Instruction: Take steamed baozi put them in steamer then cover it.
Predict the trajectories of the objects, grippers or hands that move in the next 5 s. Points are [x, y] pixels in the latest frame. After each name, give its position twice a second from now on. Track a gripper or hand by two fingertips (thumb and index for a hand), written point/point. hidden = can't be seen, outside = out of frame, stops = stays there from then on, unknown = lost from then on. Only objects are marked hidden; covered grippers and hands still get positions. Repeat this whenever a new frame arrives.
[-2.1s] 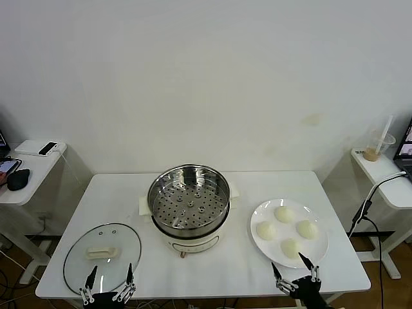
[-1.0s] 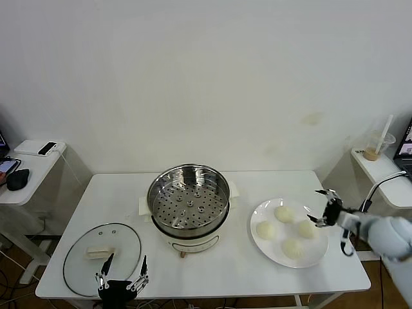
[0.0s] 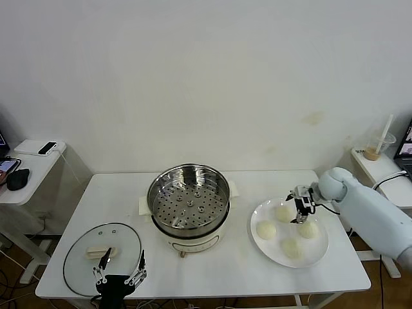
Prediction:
white baozi: [285, 214] [284, 213] [285, 211] [288, 204] [251, 186] [214, 168] [193, 176] [189, 180] stops
robot's left gripper: [110, 250]/[142, 251] [110, 250]/[142, 252] [111, 251]/[143, 253] [113, 249]/[145, 251] [111, 248]/[142, 251] [108, 246]/[139, 247] [104, 245]/[135, 246] [104, 243]/[135, 243] [104, 243]/[135, 244] [103, 239]/[135, 240] [106, 237]/[138, 239]
robot's right gripper: [286, 202]/[289, 222] [282, 205]/[286, 223] [284, 205]/[288, 221] [283, 188]/[287, 205] [248, 153]/[253, 171] [197, 159]/[207, 176] [182, 175]/[196, 186] [179, 179]/[195, 188] [180, 173]/[199, 185] [203, 156]/[218, 176] [258, 181]/[268, 204]

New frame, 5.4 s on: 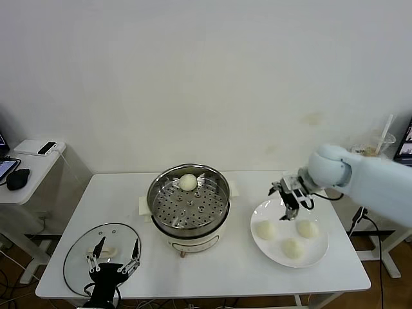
white baozi: [266, 230] [266, 230] [266, 230] [268, 223] [271, 214] [255, 178] [205, 174] [184, 183] [171, 194] [166, 200] [167, 201]
robot's left gripper: [105, 238]/[137, 240] [100, 240]/[132, 241] [100, 240]/[132, 241] [99, 240]/[131, 241] [102, 237]/[134, 239] [101, 235]/[133, 236] [90, 236]/[123, 236] [85, 234]/[118, 233] stops
robot's right gripper: [273, 204]/[282, 227] [269, 217]/[277, 239] [264, 221]/[271, 242] [265, 222]/[270, 235] [269, 201]/[274, 216] [244, 163]/[248, 179] [193, 169]/[196, 185] [168, 190]/[171, 205] [165, 192]/[168, 207] [167, 186]/[171, 208] [195, 167]/[203, 190]

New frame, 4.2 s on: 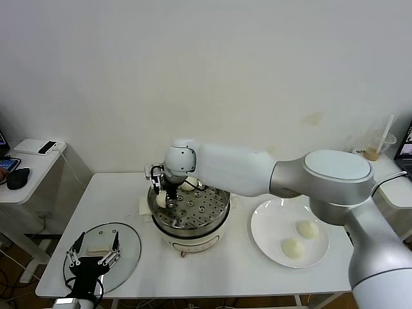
white baozi: [292, 248] [292, 248] [292, 248] [292, 248] [292, 248] [292, 248] [292, 248] [294, 245] [272, 224] [243, 199] [215, 174]
human hand: [2, 170]/[8, 171] [1, 168]/[7, 169] [3, 168]/[11, 167] [7, 168]/[20, 166] [10, 169]/[28, 165] stops
robot's left gripper: [84, 233]/[117, 233] [83, 233]/[116, 233] [81, 232]/[114, 231] [86, 235]/[118, 235] [84, 240]/[117, 240] [81, 241]/[114, 240] [79, 241]/[112, 240] [80, 240]/[113, 239] [82, 238]/[115, 237] [80, 237]/[112, 236] [74, 239]/[108, 237]
robot's right gripper: [166, 192]/[169, 208] [171, 179]/[177, 202] [222, 168]/[231, 191] [285, 201]/[294, 226] [301, 231]/[310, 256] [296, 236]/[304, 260] [291, 238]/[298, 260] [292, 240]/[297, 255] [290, 206]/[294, 222] [257, 159]/[261, 174] [207, 163]/[215, 178]

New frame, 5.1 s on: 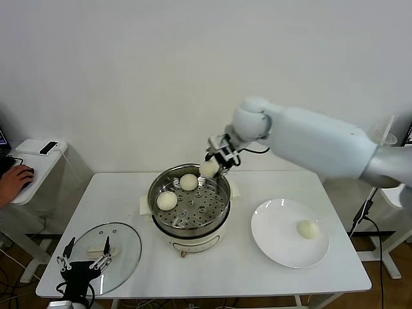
white baozi: [209, 169] [199, 189] [188, 210] [186, 217] stops
white baozi: [308, 229] [308, 229] [308, 229] [308, 229] [308, 229] [308, 229] [308, 229] [308, 229] [308, 229] [308, 228] [297, 209]
robot's left gripper: [74, 239]/[108, 237] [72, 240]/[105, 237] [72, 239]/[105, 237] [72, 239]/[105, 237] [71, 236]/[105, 234] [75, 233]/[109, 232] [83, 233]/[115, 233] [82, 236]/[115, 236] [83, 235]/[116, 235] [84, 236]/[116, 235] [86, 234]/[119, 234]
robot's right gripper: [200, 169]/[209, 183] [185, 194]/[198, 204] [180, 211]/[195, 218] [178, 213]/[201, 222] [182, 184]/[204, 197] [233, 166]/[246, 188] [292, 191]/[299, 215] [311, 213]/[317, 236] [310, 218]/[315, 240] [308, 223]/[311, 238] [301, 204]/[304, 217]

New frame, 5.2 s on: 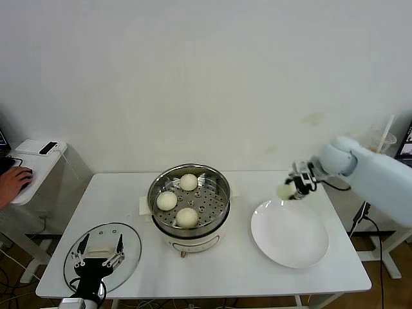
white baozi: [286, 191] [235, 180] [205, 184] [202, 193] stops
robot's left gripper: [89, 235]/[121, 235] [88, 233]/[120, 234] [84, 233]/[116, 233] [84, 232]/[116, 232] [83, 231]/[115, 231] [84, 230]/[116, 230] [87, 232]/[119, 233] [84, 238]/[115, 241] [68, 252]/[91, 265] [79, 249]/[91, 264] [87, 243]/[95, 259]
robot's right gripper: [282, 183]/[285, 197] [230, 168]/[233, 183] [205, 179]/[206, 193] [204, 188]/[205, 202] [206, 182]/[207, 204] [210, 169]/[209, 193] [220, 155]/[210, 179] [267, 148]/[241, 164] [335, 191]/[304, 195] [359, 218]/[326, 219] [360, 229]/[326, 230]

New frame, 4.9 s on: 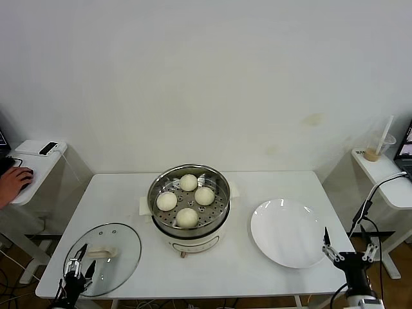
glass lid with cream handle: [102, 259] [102, 259] [102, 259] [99, 259] [94, 252] [109, 232] [124, 212] [138, 192] [166, 193] [188, 195] [189, 198]
robot's left gripper: [86, 245]/[95, 261] [90, 235]/[98, 252] [93, 227]/[100, 243] [94, 232]/[98, 239] [89, 229]/[90, 231] [75, 204]/[76, 206] [84, 178]/[86, 180] [132, 166]/[133, 168] [169, 162]/[169, 164] [186, 167]/[186, 169] [188, 171]/[188, 172]
robot's right gripper: [360, 227]/[327, 227] [359, 235]/[325, 236] [354, 240]/[321, 241] [350, 240]/[317, 241] [342, 239]/[309, 242] [333, 237]/[302, 241] [330, 239]/[299, 243] [327, 242]/[297, 246] [317, 242]/[288, 247] [314, 242]/[286, 248] [312, 243]/[284, 249]

